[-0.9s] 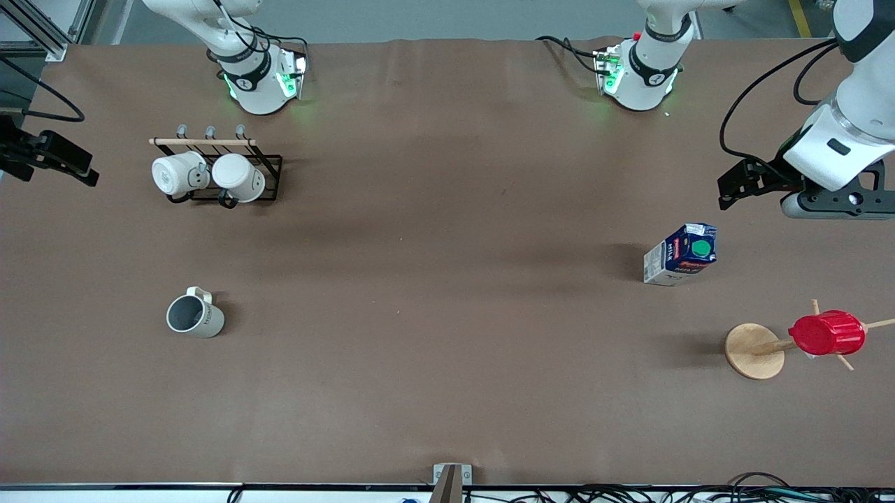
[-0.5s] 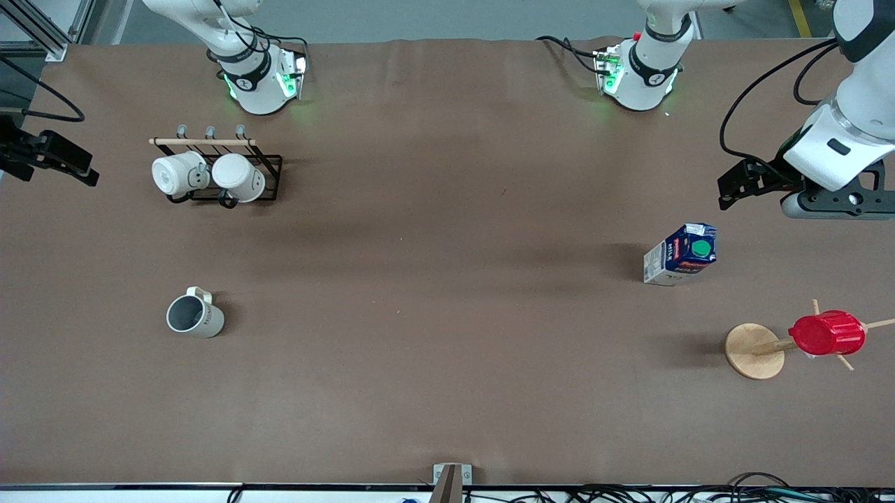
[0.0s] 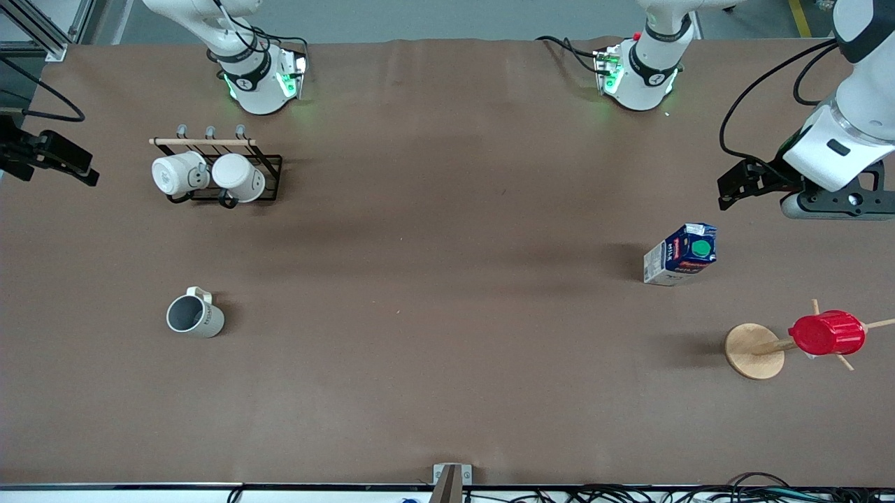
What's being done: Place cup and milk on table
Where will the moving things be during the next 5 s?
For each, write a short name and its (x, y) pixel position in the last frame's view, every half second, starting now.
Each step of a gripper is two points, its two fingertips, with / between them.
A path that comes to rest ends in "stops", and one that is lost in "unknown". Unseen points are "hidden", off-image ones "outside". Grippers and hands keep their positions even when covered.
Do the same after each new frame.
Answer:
grey mug: (194, 313) (194, 313) (194, 313) (194, 313) (194, 313) (194, 313) (194, 313) (196, 312) (248, 305) (346, 285) (422, 268)
blue and white milk carton: (680, 254) (680, 254) (680, 254) (680, 254) (680, 254) (680, 254) (677, 256) (668, 269) (597, 276) (525, 269) (488, 260)
robot's left gripper: (723, 205)/(780, 207) (722, 206)/(779, 208) (702, 229)/(753, 230) (682, 240)/(727, 240) (688, 240)/(730, 240) (679, 244)/(719, 244) (687, 245)/(707, 246) (691, 254)/(712, 256) (611, 260)/(632, 264) (508, 251)/(528, 253) (480, 245)/(499, 246)
robot's right gripper: (43, 177)/(102, 181) (44, 177)/(102, 181) (43, 177)/(102, 181) (51, 206)/(108, 206) (122, 286)/(166, 283) (156, 313)/(197, 307) (170, 313)/(199, 309) (187, 314)/(188, 313) (217, 306)/(218, 306) (347, 272)/(348, 272) (419, 258)/(421, 259)

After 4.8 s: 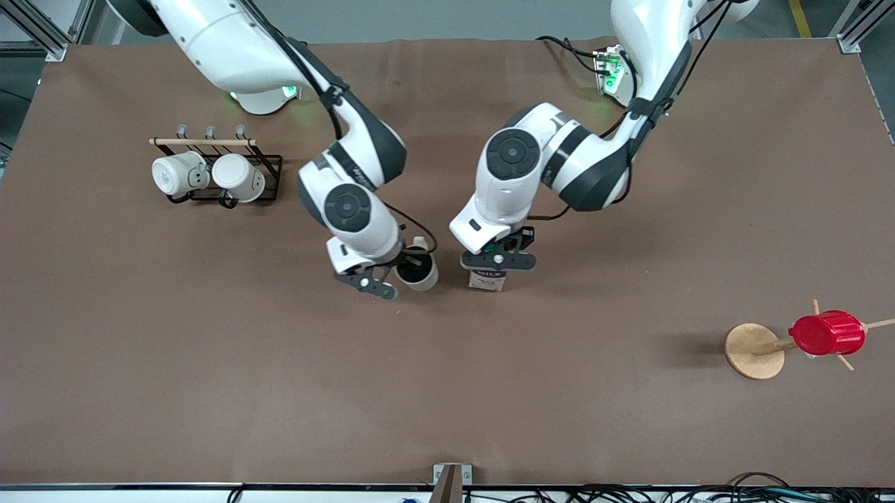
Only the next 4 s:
grey mug: (417, 268) (432, 267) stops
robot's left gripper: (483, 246)/(503, 247) (479, 246)/(504, 247) (483, 249)/(527, 248) (562, 249)/(612, 245) (647, 237)/(700, 237) (672, 221)/(727, 221) (694, 207)/(751, 206) (724, 200)/(780, 200) (723, 197)/(780, 197)
robot's right gripper: (406, 259)/(408, 260) (421, 259)/(423, 259) (427, 260)/(430, 261) (415, 261)/(436, 267) (327, 261)/(366, 279) (116, 257)/(166, 275) (12, 188)/(69, 199) (16, 184)/(73, 195) (22, 185)/(77, 195)

